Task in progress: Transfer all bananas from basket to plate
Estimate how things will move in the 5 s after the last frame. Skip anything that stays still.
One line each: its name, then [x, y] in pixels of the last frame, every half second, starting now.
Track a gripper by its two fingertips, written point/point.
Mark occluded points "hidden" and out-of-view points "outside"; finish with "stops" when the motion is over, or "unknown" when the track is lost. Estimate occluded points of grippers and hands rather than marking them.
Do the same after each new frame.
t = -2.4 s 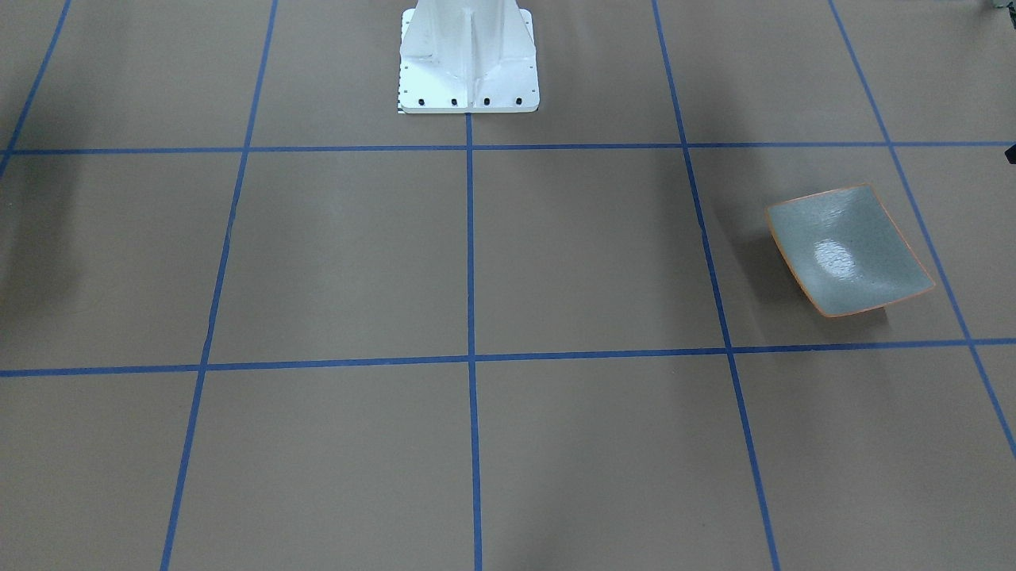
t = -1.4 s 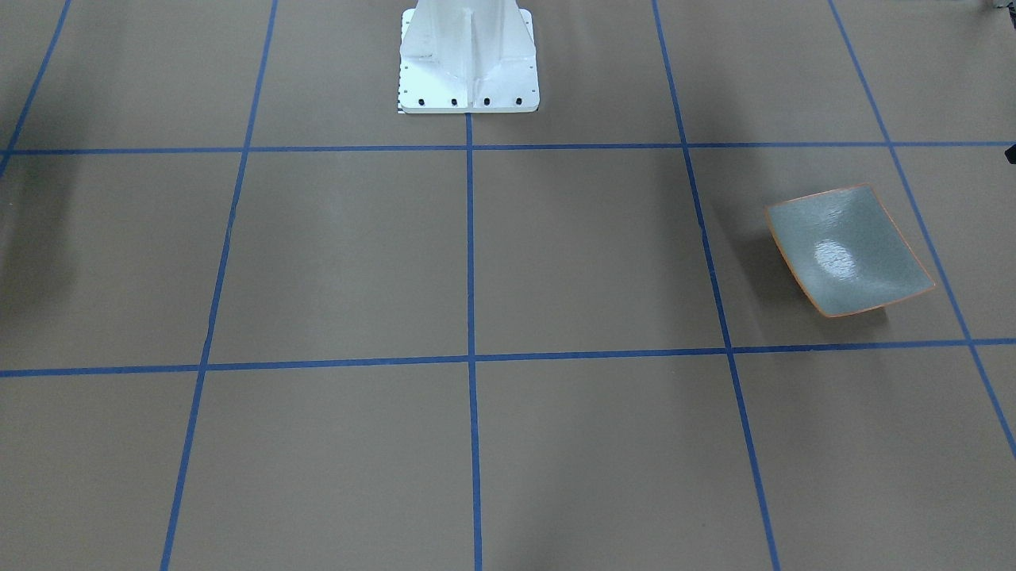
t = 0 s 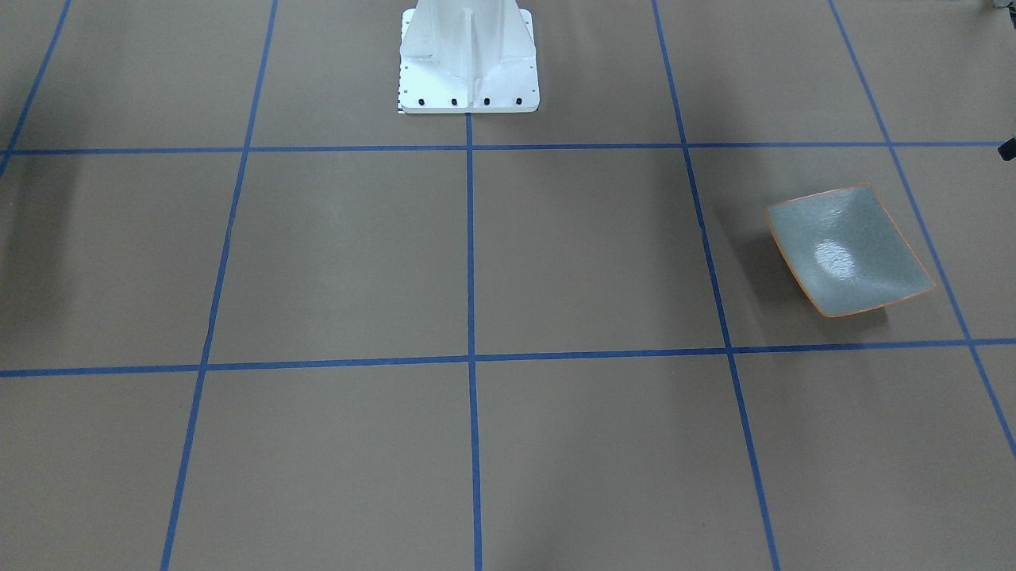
yellow banana: hidden hidden [14, 227] [117, 223] [243, 218] [359, 214] [394, 212] [423, 202] [440, 194] [451, 190] [463, 185]
robot's left gripper: outside/[1005, 156] outside/[1003, 155] outside/[978, 166] [971, 205]/[921, 186] [834, 219]/[780, 187] [663, 190]/[609, 147] [573, 176]/[522, 130] [533, 180]/[485, 133] [520, 180]/[474, 132] [504, 174]/[458, 125] [494, 172]/[448, 124]
robot's right gripper: outside outside outside [203, 281]/[171, 292] [321, 259]/[290, 269] [368, 254]/[337, 263] [401, 252]/[370, 261] [429, 242]/[398, 251] [450, 232]/[418, 241] [463, 230]/[431, 238] [471, 225]/[439, 234]

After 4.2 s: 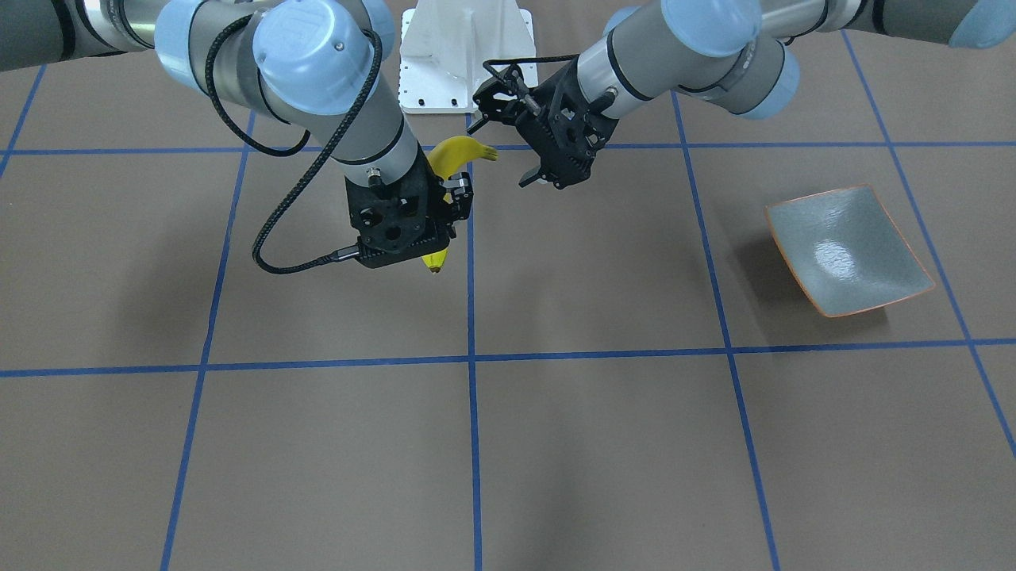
yellow banana: [444, 192] [456, 188] [467, 184] [471, 185] [474, 185] [510, 189] [598, 197] [687, 206] [803, 225] [919, 246] [907, 254]
robot's left gripper: [514, 175]/[468, 126] [498, 174]/[452, 126] [491, 169]/[447, 123] [480, 164]/[450, 133] [476, 160]/[453, 138] [480, 157]/[458, 136] [550, 155]/[528, 136] [705, 178]/[684, 166] [848, 202]/[826, 196] [895, 225]/[871, 224] [880, 236]/[857, 236]
robot's right gripper: [456, 232]/[424, 240] [466, 228]/[434, 237] [473, 224]/[440, 233] [474, 222]/[442, 231] [486, 215]/[446, 229] [486, 210]/[421, 235] [397, 229]/[333, 248] [308, 257]/[245, 269] [257, 271]/[194, 277] [241, 273]/[179, 278] [236, 274]/[175, 278]

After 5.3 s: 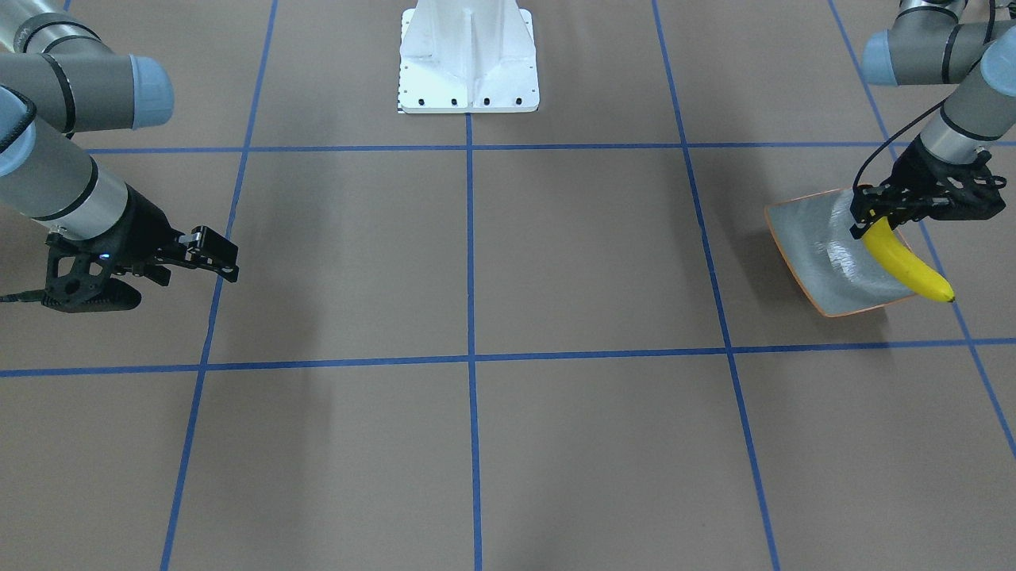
yellow banana: [900, 259] [896, 260] [876, 252] [856, 243] [857, 257] [857, 254] stops
robot's left gripper: [880, 235]/[856, 235] [879, 234]/[855, 234] [883, 233]/[851, 232] [879, 229]/[846, 226] [865, 224]/[832, 219] [862, 222]/[828, 215] [877, 216]/[842, 209] [877, 215]/[840, 207] [877, 201]/[838, 191] [881, 200]/[842, 191] [892, 200]/[850, 191]
robot's right gripper: [236, 275]/[174, 279] [236, 275]/[174, 279] [236, 275]/[175, 279] [226, 277]/[164, 281] [206, 282]/[144, 284] [121, 278]/[56, 280] outside outside outside outside outside

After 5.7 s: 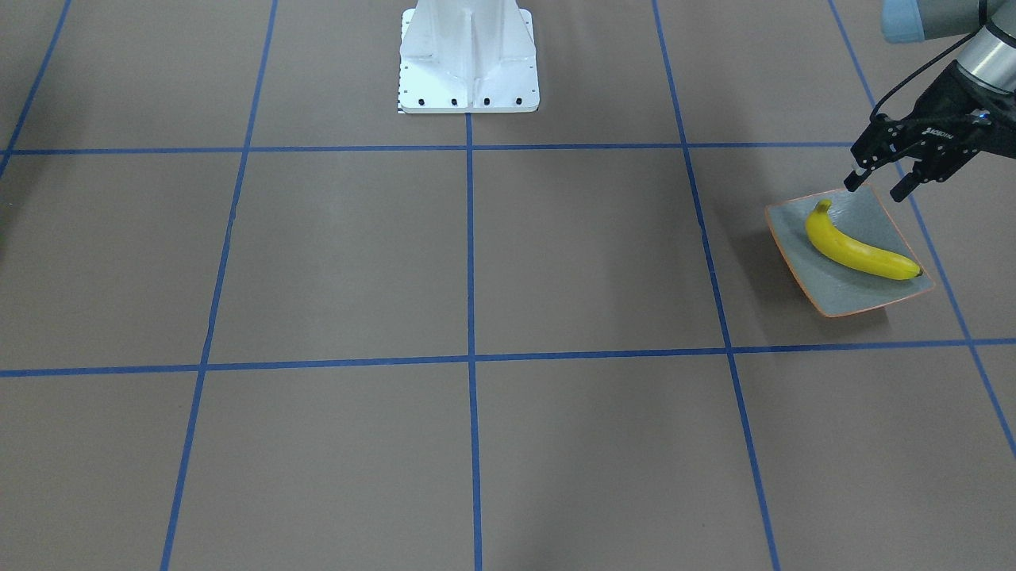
yellow banana: hidden hidden hidden hidden hidden hidden [273, 220] [310, 214] [359, 205] [408, 197] [413, 192]
robot's left gripper: [893, 199]/[849, 188] [893, 198]/[849, 188] [892, 198]/[847, 188] [887, 198]/[843, 189] [854, 197]/[814, 188] [791, 208]/[756, 201] [645, 205]/[606, 202] [554, 183]/[507, 183] [504, 180]/[457, 181] [473, 187]/[426, 191] [456, 194]/[411, 197]
robot's right gripper: outside outside outside outside outside [75, 228]/[45, 240] [249, 205]/[221, 218] [353, 189]/[327, 202] [408, 181]/[382, 194] [419, 176]/[394, 189] [426, 170]/[400, 183]

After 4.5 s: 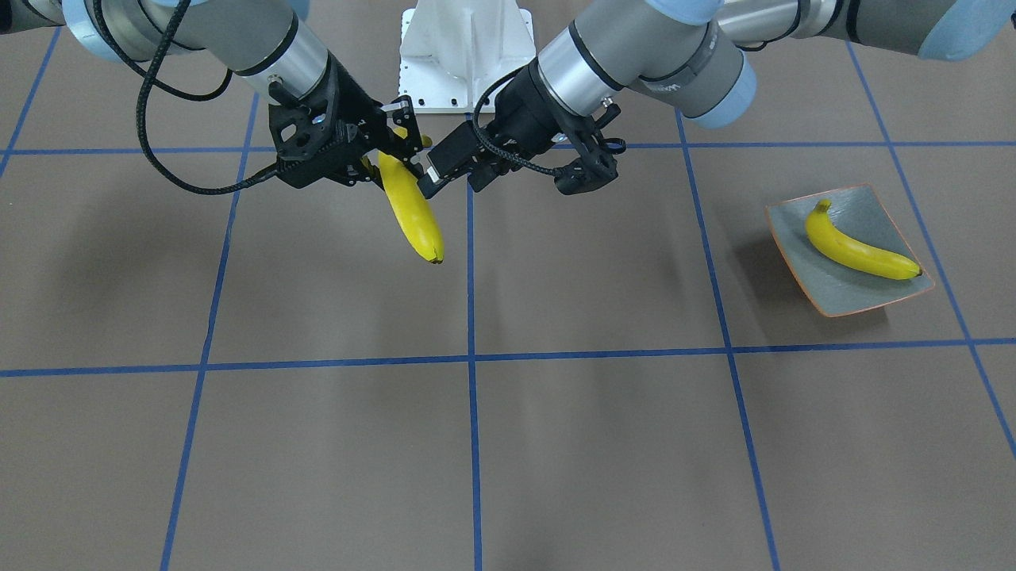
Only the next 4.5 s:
yellow banana: [408, 197] [413, 193] [417, 189] [422, 183] [424, 173] [430, 163] [459, 161] [488, 160] [562, 170] [708, 202]
robot's left gripper: [473, 187]/[427, 191] [457, 194]/[411, 197] [449, 194]/[404, 195] [444, 191]/[400, 192] [442, 191]/[399, 192] [437, 192]/[400, 193] [426, 192]/[405, 193] [442, 193]/[423, 194] [598, 205]/[585, 208] [731, 233]/[720, 242]
robot's right gripper: [419, 176]/[394, 189] [426, 170]/[400, 183] [429, 165]/[403, 179] [431, 161]/[406, 174] [436, 149]/[410, 163] [435, 142]/[410, 157] [440, 135]/[405, 157] [416, 116]/[359, 151] [336, 148]/[278, 173] [287, 179]/[229, 195]

